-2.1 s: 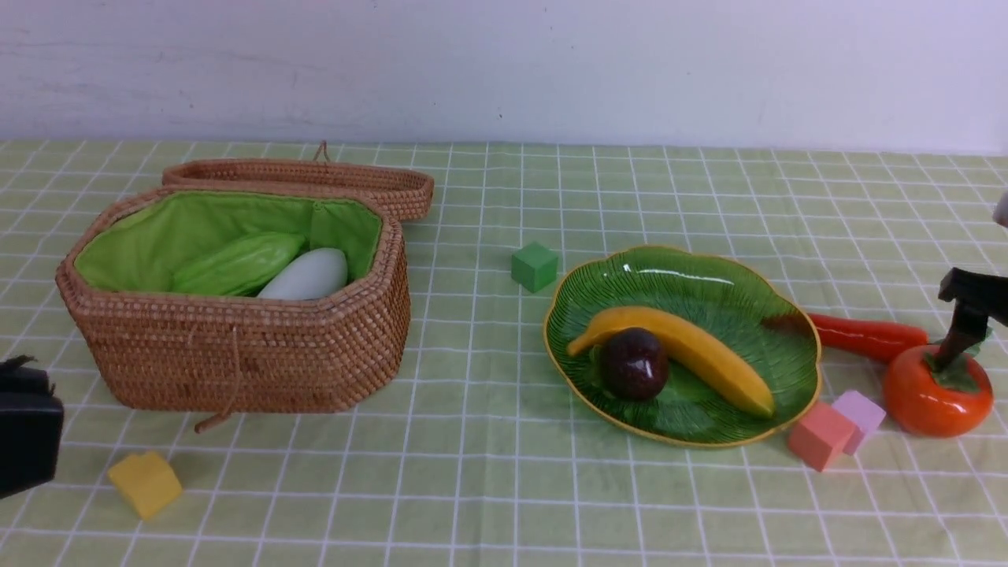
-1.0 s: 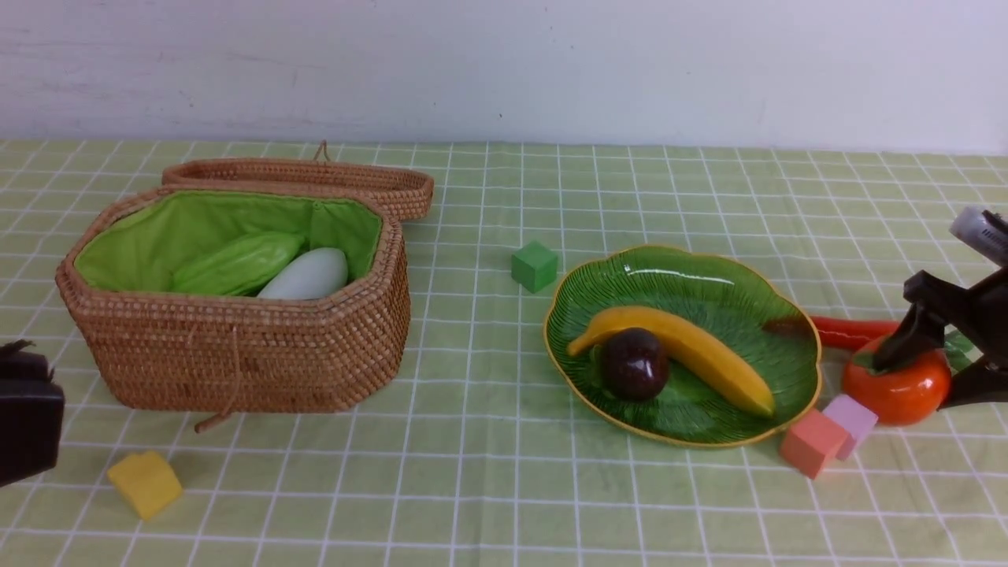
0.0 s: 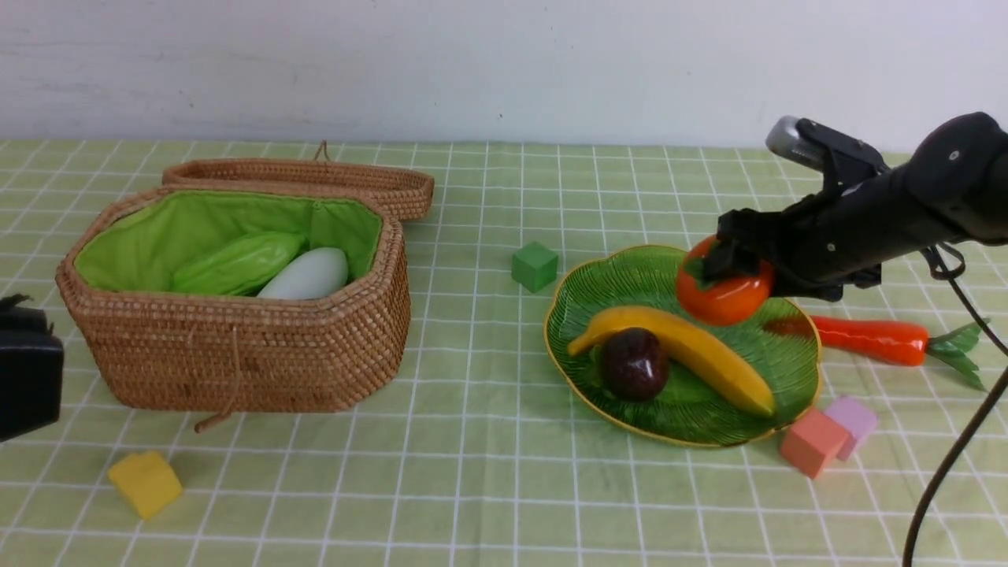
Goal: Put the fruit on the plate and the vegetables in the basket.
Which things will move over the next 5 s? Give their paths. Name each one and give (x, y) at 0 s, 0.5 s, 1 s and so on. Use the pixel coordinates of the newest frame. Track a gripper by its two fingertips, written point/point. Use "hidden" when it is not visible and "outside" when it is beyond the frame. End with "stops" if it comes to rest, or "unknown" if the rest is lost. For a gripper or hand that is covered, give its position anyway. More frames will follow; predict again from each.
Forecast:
orange persimmon: (725, 282) (726, 296) (753, 326) (750, 323) stops
carrot with green leaves: (879, 340) (879, 340) (879, 340) (881, 341) (884, 341) (887, 342) (894, 338) (925, 315) (968, 243) (858, 192) (589, 206)
robot's left gripper: (40, 346)/(49, 364) (40, 349)/(49, 367) (40, 349)/(49, 368) (39, 347)/(49, 368) (38, 346)/(49, 368) (38, 345)/(49, 367) (38, 339)/(49, 361) (32, 320)/(44, 343) (18, 297)/(32, 319) outside outside
robot's right gripper: (709, 271)/(759, 285) (712, 287)/(777, 298) (841, 214)/(890, 202) (893, 311)/(944, 287) (872, 351)/(904, 313) (852, 364)/(879, 337) (853, 363)/(874, 343) (898, 318)/(927, 300) (963, 251)/outside (796, 205)/(842, 191) (524, 218)/(567, 201)

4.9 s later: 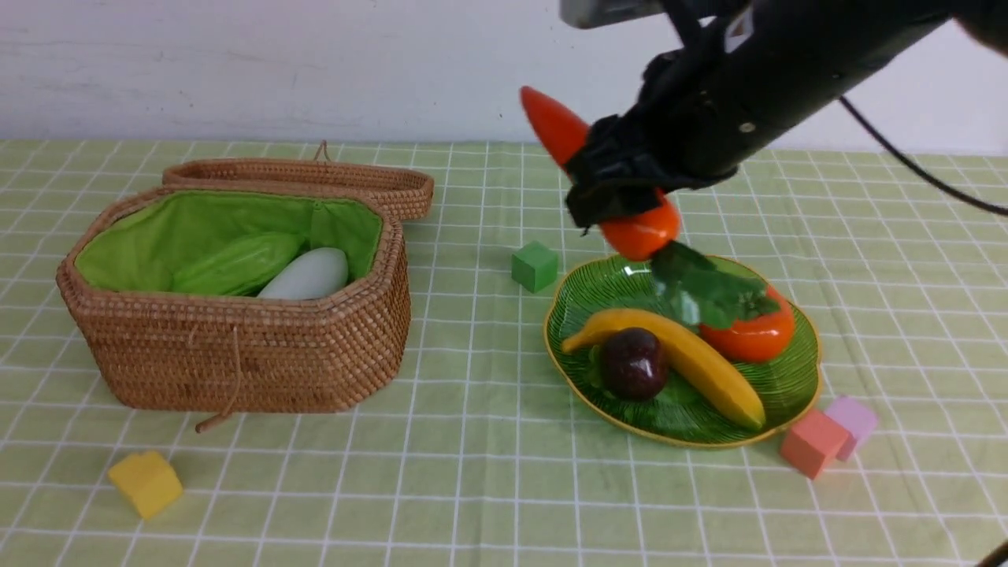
carrot with green leaves: (633, 209) (413, 194) (265, 132) (244, 155) (247, 241) (225, 280) stops
robot's right gripper: (575, 207)/(619, 190) (361, 193)/(406, 175) (216, 133)/(260, 113) (211, 154)/(251, 134) (185, 191)/(250, 154) (397, 205)/(398, 204) (624, 237)/(626, 236) outside outside outside outside

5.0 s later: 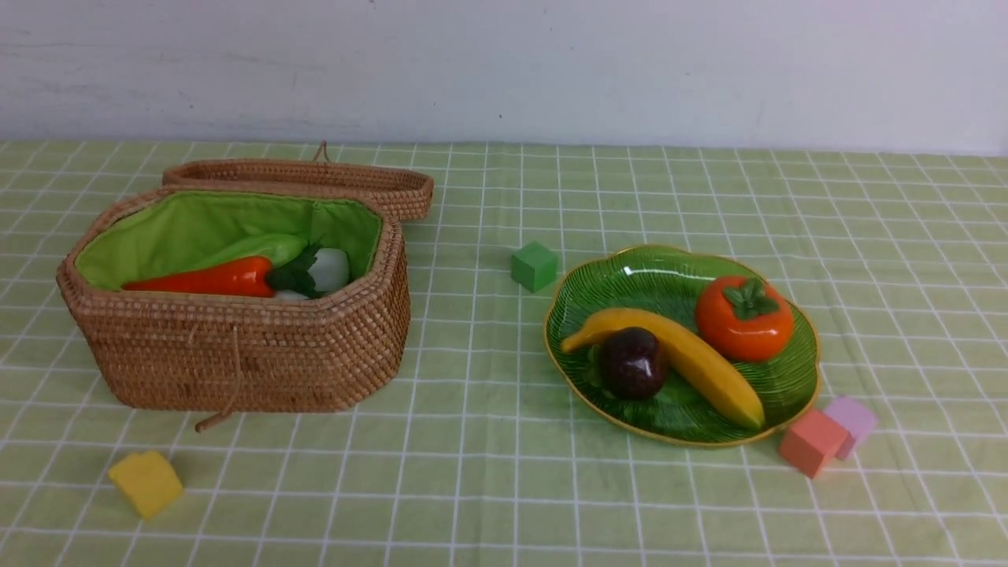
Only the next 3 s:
robot's left gripper: outside outside outside (17, 546)/(17, 546) outside stops

